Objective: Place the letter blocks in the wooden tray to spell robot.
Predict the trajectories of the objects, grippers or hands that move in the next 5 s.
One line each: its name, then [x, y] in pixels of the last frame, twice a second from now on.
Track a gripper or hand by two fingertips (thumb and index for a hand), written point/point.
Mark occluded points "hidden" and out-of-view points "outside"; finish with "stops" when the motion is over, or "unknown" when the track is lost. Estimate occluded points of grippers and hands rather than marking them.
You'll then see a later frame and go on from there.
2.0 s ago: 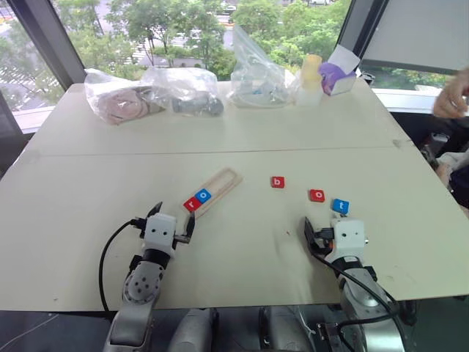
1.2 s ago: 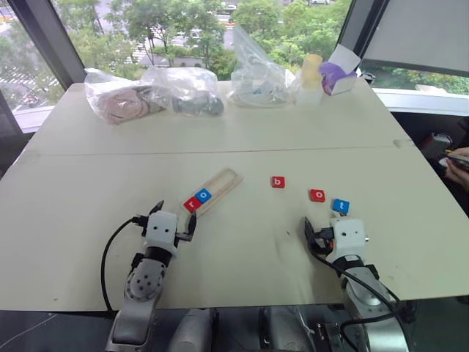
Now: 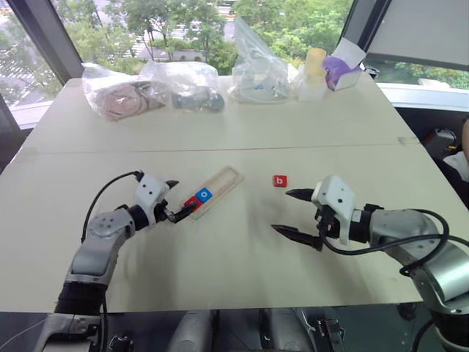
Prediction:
wooden tray: [213, 192] [213, 192] [212, 191] [211, 190] [220, 205] [238, 229] [249, 244] [248, 244] [246, 243] stops
red letter r block: [193, 203] [193, 203] [193, 202] [192, 200] [200, 211] [213, 230] [221, 241] [219, 242] [218, 241] stops
blue letter o block: [204, 194] [204, 194] [204, 193] [203, 192] [212, 205] [227, 227] [237, 241] [235, 241] [233, 240] stops
blue letter t block: hidden [346, 206] [345, 206] [345, 206] hidden hidden hidden hidden hidden hidden [336, 201]
left gripper: [180, 182]/[197, 204] [191, 192]/[211, 211] [190, 192]/[208, 210] [189, 192]/[206, 209] [198, 202]/[211, 222] [214, 219]/[221, 246] [224, 228]/[226, 260] [218, 226]/[220, 260] [187, 222]/[192, 257] [177, 202]/[186, 234] [185, 187]/[196, 218]
right gripper: [270, 225]/[285, 193] [265, 229]/[279, 196] [264, 227]/[279, 195] [263, 226]/[279, 194] [265, 224]/[282, 192] [269, 221]/[286, 189] [271, 219]/[288, 187] [268, 213]/[286, 181] [261, 191]/[283, 167] [253, 179]/[280, 164] [253, 181]/[284, 168]

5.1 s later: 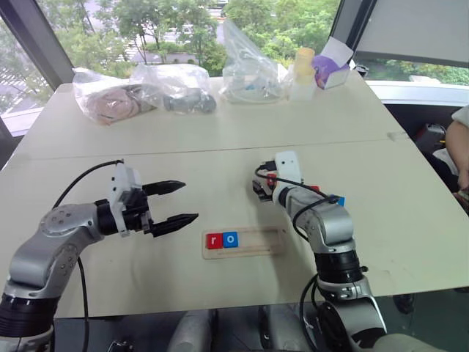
red letter b block: [273, 179] [277, 177] [325, 215] [322, 230] [322, 230] [325, 230] [298, 221] [272, 228] [260, 232] [248, 236] [248, 238]
left gripper: [186, 184]/[199, 215] [193, 186]/[206, 216] [213, 200]/[222, 234] [216, 198]/[224, 230] [213, 199]/[222, 232] [209, 205]/[218, 239] [209, 208]/[217, 243] [210, 210]/[218, 245] [210, 211]/[218, 247] stops
right gripper: [253, 181]/[285, 169] [270, 183]/[281, 172] [314, 216]/[330, 208] [298, 229]/[331, 217] [325, 249]/[333, 216] [320, 246]/[322, 220] [295, 230]/[297, 213] [271, 241]/[271, 218] [259, 249]/[258, 221] [248, 257]/[245, 223] [246, 243]/[247, 209]

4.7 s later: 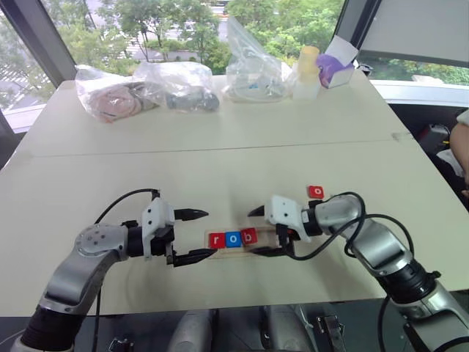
red letter o block: [315, 192] [315, 192] [314, 191] hidden [314, 191] [314, 191] [315, 199] [319, 224] [323, 237] stops
left gripper: [209, 214]/[218, 249] [210, 213]/[218, 249] [211, 212]/[218, 248] [214, 211]/[221, 248] [218, 211]/[226, 248] [221, 209]/[228, 245] [223, 210]/[231, 246] [230, 212]/[237, 250] stops
right gripper: [248, 251]/[247, 216] [245, 239]/[247, 206] [243, 227]/[247, 195] [261, 204]/[275, 177] [296, 185]/[324, 171] [299, 193]/[325, 182] [309, 201]/[323, 192] [311, 225]/[326, 217] [318, 228]/[344, 210] [330, 246]/[337, 214] [325, 255]/[324, 220]

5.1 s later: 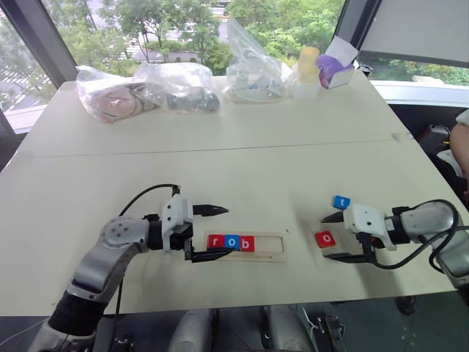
red letter o block: [325, 239] [314, 232] [283, 237] [269, 242] [266, 242] [265, 242] [265, 243] [265, 245] [266, 246] [264, 246] [261, 245]
right gripper: [322, 256]/[320, 221] [312, 241]/[312, 224] [280, 246]/[282, 229] [267, 251]/[268, 233] [264, 251]/[265, 233] [261, 255]/[261, 222] [258, 226]/[266, 194] [259, 232]/[266, 200] [283, 189]/[304, 173] [319, 192]/[348, 184] [327, 197]/[354, 192]
human hand: outside [467, 189]/[459, 194] outside outside [456, 150]/[441, 162] [446, 160]/[437, 165] [446, 162]/[438, 166] [450, 158]/[441, 164] [457, 164]/[448, 171] [466, 170]/[455, 188] [468, 170]/[452, 189]

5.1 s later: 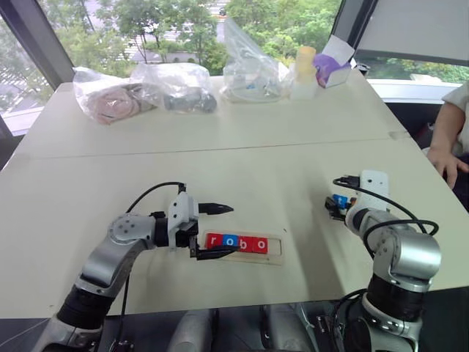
blue letter t block: [339, 201] [337, 201] [325, 243] [322, 245] [323, 246] [321, 245] [305, 244] [287, 247] [280, 245] stops
left gripper: [234, 210]/[240, 247] [233, 213]/[238, 251] [230, 219]/[230, 260] [229, 217]/[228, 259] [229, 216]/[230, 258] [230, 218]/[232, 259] stops
right gripper: [327, 198]/[353, 193] [329, 202]/[344, 196] [317, 245]/[333, 236] [310, 255]/[335, 232] [335, 260]/[336, 225] [322, 258]/[321, 230] [303, 253]/[304, 235] [285, 255]/[287, 237] [278, 254]/[280, 236] [274, 254]/[277, 236] [272, 254]/[275, 237]
human hand: [468, 170]/[451, 188] [465, 175]/[444, 180] [466, 178]/[452, 191] [460, 173]/[443, 176] [456, 175]/[445, 176] [457, 177]/[446, 177] [456, 177]/[445, 177] [459, 182]/[448, 179] [462, 190]/[451, 183] [454, 188]/[447, 181] [450, 183]/[444, 180]

